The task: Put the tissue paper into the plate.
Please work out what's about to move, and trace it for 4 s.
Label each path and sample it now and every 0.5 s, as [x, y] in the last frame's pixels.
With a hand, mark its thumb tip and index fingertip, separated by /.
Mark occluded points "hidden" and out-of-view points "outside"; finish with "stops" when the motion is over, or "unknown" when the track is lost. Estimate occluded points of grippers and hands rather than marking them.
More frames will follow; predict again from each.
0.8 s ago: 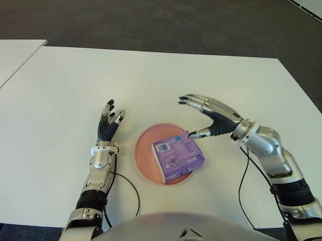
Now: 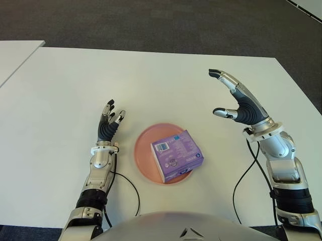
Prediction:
right robot hand: [214, 111]/[210, 73] [225, 108]/[227, 71] [226, 108]/[230, 73] [226, 109]/[230, 73] [226, 109]/[229, 72] [199, 116]/[207, 93] [190, 113]/[202, 98] [190, 110]/[204, 93] [191, 110]/[206, 92]

